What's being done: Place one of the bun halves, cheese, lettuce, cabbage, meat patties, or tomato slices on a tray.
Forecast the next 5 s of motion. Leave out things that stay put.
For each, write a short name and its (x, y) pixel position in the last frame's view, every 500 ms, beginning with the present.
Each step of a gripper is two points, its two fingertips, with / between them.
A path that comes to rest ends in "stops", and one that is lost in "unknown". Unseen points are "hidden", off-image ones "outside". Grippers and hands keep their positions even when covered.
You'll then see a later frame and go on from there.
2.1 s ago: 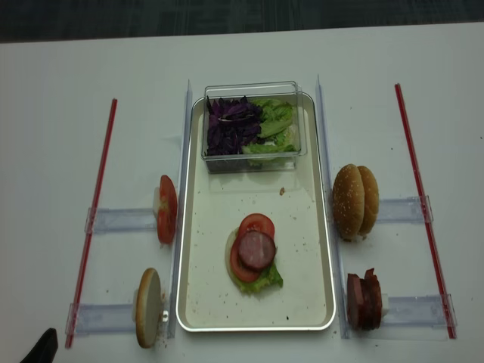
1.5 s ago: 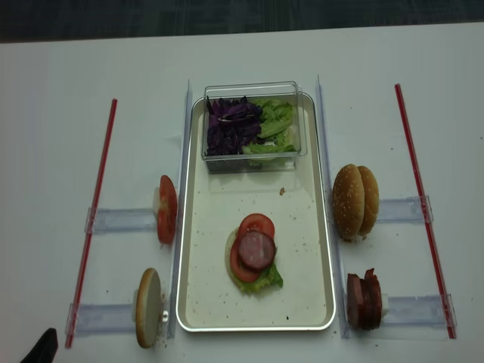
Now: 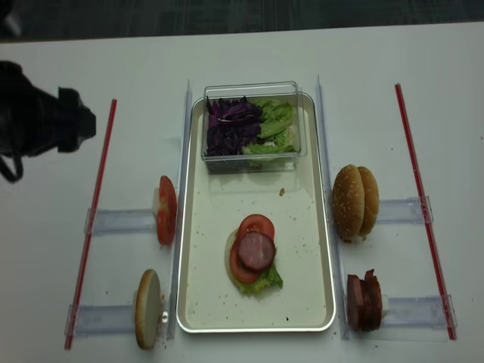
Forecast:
robot's left gripper: (11, 133)/(59, 129) (49, 82)/(90, 77) (78, 92)/(113, 88) (91, 118)/(124, 114) (93, 117)/(126, 113) (129, 119)/(163, 118) (168, 112)/(201, 116) (200, 95)/(234, 102) (219, 99)/(253, 107) (227, 97)/(259, 104) (230, 111)/(261, 117)

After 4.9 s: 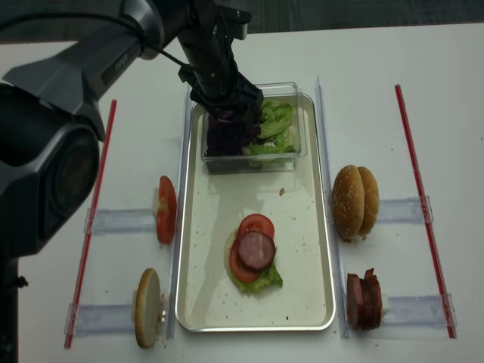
purple cabbage shreds: (233, 119) (233, 119) (233, 119) (233, 120) (233, 123) (232, 125) (232, 125) (231, 125) (232, 117) (233, 110) (233, 107)
robot's left gripper: (229, 108)/(260, 114) (234, 116)/(263, 121) (234, 114)/(264, 120) (235, 119)/(262, 124) (236, 118)/(254, 123) (238, 118)/(248, 120) (243, 118)/(245, 118) (242, 118)/(244, 119) (245, 93)/(247, 94) (248, 84)/(250, 84) (248, 82)/(250, 82)

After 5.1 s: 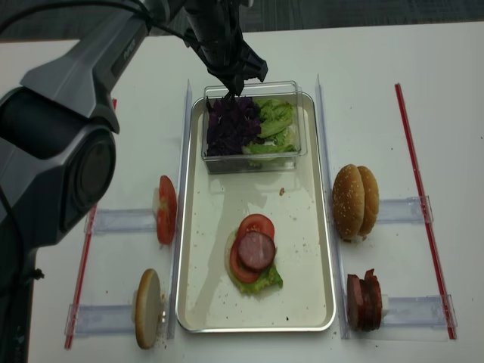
purple cabbage shreds: (233, 107) (235, 93) (237, 93) (241, 112) (243, 152) (243, 203) (244, 248) (243, 261) (240, 265) (242, 264) (240, 255)
robot's left gripper: (248, 82)/(250, 82) (248, 67)/(250, 67) (260, 51)/(262, 52) (259, 78)/(261, 79) (283, 114)/(285, 115) (278, 162)/(281, 163) (279, 222)/(281, 224) (278, 222)/(280, 224) (276, 231)/(278, 233) (277, 232)/(279, 234) (273, 222)/(275, 224)

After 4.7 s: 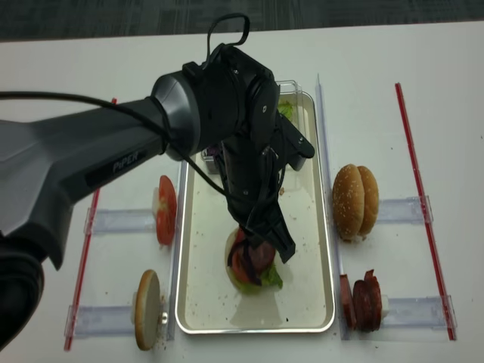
purple cabbage shreds: (245, 262) (237, 251) (241, 258) (242, 264) (244, 266) (244, 266) (247, 267) (251, 266) stops
robot's left gripper: (280, 228)/(282, 230) (268, 221)/(269, 222) (276, 227)/(277, 228) (274, 235)/(276, 236) (277, 237)/(279, 238) (277, 237)/(279, 238) (277, 234)/(282, 238) (274, 231)/(289, 242) (279, 213)/(298, 227) stops

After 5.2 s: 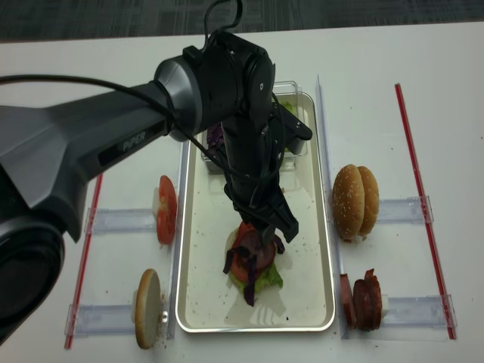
robot's left gripper: (276, 212)/(295, 226) (284, 198)/(304, 212) (289, 188)/(310, 203) (276, 180)/(301, 194) (212, 146)/(240, 158) (161, 130)/(191, 138) (118, 123)/(148, 127) (89, 122)/(120, 123) (84, 122)/(115, 122) (80, 113)/(111, 113) (61, 94)/(96, 93)

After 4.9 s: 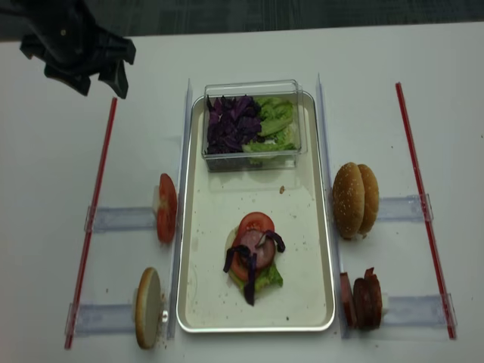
robot's left gripper: (64, 93)/(98, 92) (40, 111)/(78, 111) (17, 163)/(58, 163) outside/(33, 231) outside/(29, 306) outside/(38, 334) (3, 322)/(46, 328) outside/(35, 327) outside/(21, 329) outside/(16, 331) outside/(16, 331)

